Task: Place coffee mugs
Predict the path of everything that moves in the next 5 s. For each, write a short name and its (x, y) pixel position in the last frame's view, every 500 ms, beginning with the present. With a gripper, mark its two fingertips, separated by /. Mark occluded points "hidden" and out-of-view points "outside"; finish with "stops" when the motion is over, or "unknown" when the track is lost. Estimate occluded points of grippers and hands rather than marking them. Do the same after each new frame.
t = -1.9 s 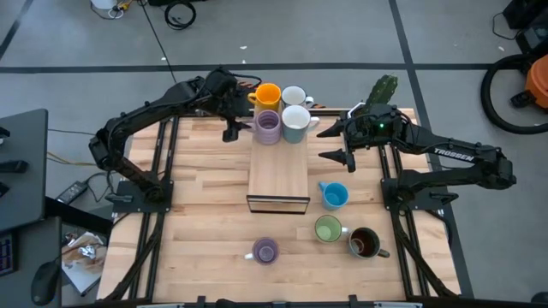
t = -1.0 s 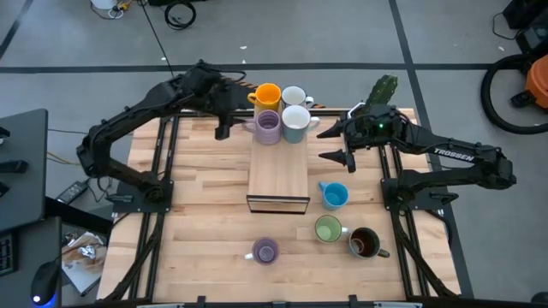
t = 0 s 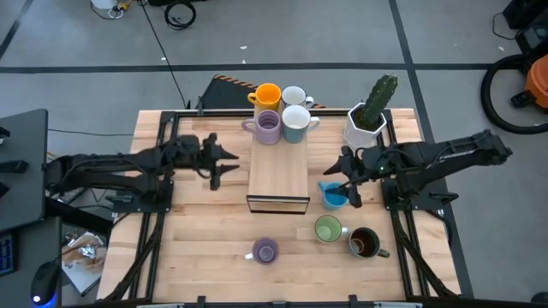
robot's left gripper: (239, 157)/(240, 165) (238, 181)/(238, 188) (236, 182)/(237, 189) (236, 181)/(237, 188) (236, 181)/(237, 188) (236, 181)/(237, 188) (231, 208)/(230, 215) (226, 221)/(226, 228) (229, 235)/(230, 243) (239, 247)/(241, 255) (239, 247)/(242, 257)
robot's right gripper: (325, 191)/(323, 176) (330, 203)/(330, 187) (339, 210)/(340, 195) (340, 206)/(342, 191) (333, 188)/(337, 174) (325, 180)/(330, 167) (331, 174)/(336, 161) (331, 168)/(336, 154) (331, 155)/(335, 140) stops

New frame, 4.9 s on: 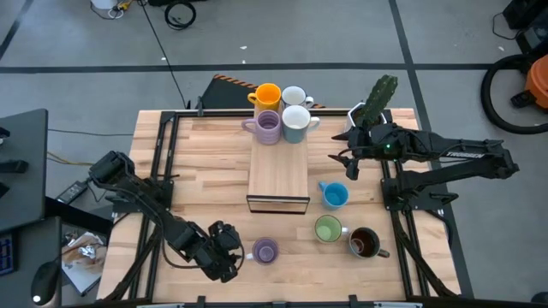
purple mug with white handle: (265, 251) (265, 251) (265, 251) (265, 251) (265, 251) (265, 251) (265, 249) (264, 245) (260, 246) (254, 243) (248, 240)
robot's left gripper: (238, 249)/(241, 257) (242, 247)/(245, 259) (242, 252)/(244, 264) (244, 253)/(246, 263) (249, 251)/(251, 261) (251, 246)/(253, 255) (252, 246)/(253, 253) (252, 248)/(252, 251) (250, 247)/(249, 250) (242, 243)/(242, 246) (235, 239)/(234, 242)

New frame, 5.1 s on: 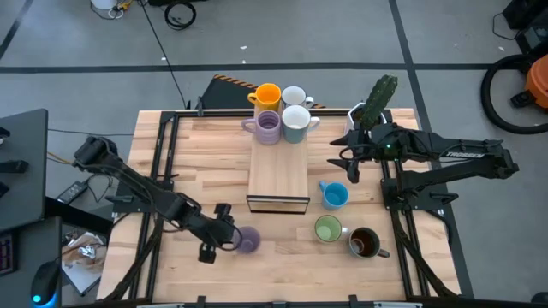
purple mug with white handle: (247, 240) (240, 231) (233, 223) (232, 214) (230, 205) (234, 169) (252, 153) (264, 151) stops
robot's left gripper: (234, 240)/(233, 243) (224, 227)/(223, 230) (222, 223)/(221, 226) (221, 213)/(220, 216) (219, 203)/(218, 206) (223, 170)/(222, 173) (239, 153)/(239, 156) (251, 153)/(251, 155) stops
robot's right gripper: (327, 160)/(329, 144) (328, 149)/(333, 134) (326, 149)/(330, 134) (327, 146)/(330, 130) (330, 141)/(335, 126) (327, 141)/(331, 127) stops

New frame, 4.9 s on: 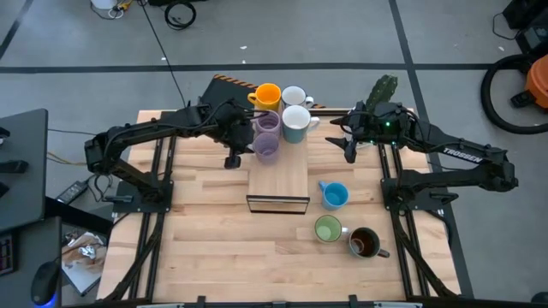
robot's left gripper: (254, 150)/(253, 153) (253, 148)/(252, 152) (252, 146)/(251, 154) (249, 144)/(248, 153) (244, 143)/(243, 154) (237, 155)/(238, 164) (240, 162)/(240, 171) (238, 164)/(238, 173) (238, 162)/(239, 171) stops
robot's right gripper: (325, 138)/(329, 124) (325, 138)/(329, 124) (325, 138)/(329, 124) (325, 139)/(329, 125) (330, 142)/(333, 128) (330, 155)/(333, 140) (324, 168)/(328, 154) (324, 176)/(329, 162) (335, 193)/(340, 180) (342, 203)/(347, 190) (340, 191)/(348, 179)

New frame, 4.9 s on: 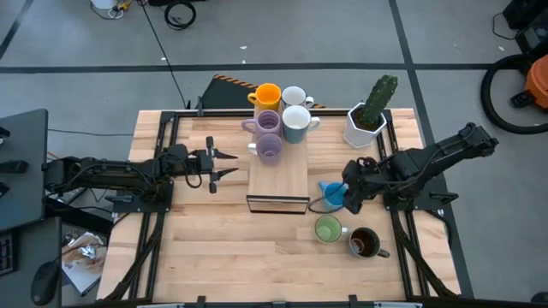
robot's right gripper: (342, 195)/(349, 182) (332, 178)/(340, 168) (333, 173)/(340, 162) (333, 178)/(339, 166) (338, 181)/(346, 171) (337, 182)/(344, 171) (335, 181)/(339, 169) (334, 185)/(336, 173) (333, 189)/(334, 179) (338, 189)/(339, 185) (337, 186)/(337, 186)

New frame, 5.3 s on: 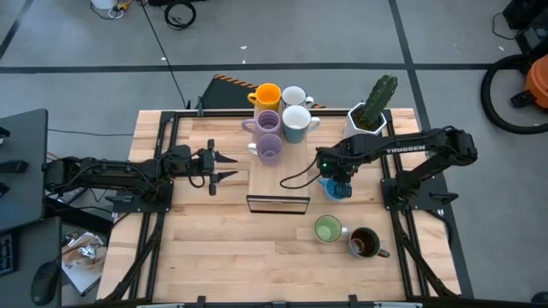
bright blue mug: (336, 187) (337, 176) (321, 176) (301, 178) (291, 180) stops
robot's left gripper: (238, 162)/(238, 171) (238, 166)/(238, 175) (239, 171)/(239, 180) stops
robot's right gripper: (337, 179)/(337, 178) (343, 166)/(342, 166) (324, 165)/(323, 164) (301, 168)/(300, 167) (290, 170)/(289, 169) (288, 171)/(287, 170) (286, 174)/(284, 167) (287, 170)/(283, 159) (300, 162)/(298, 151) (315, 171)/(315, 159) (315, 177)/(316, 166)

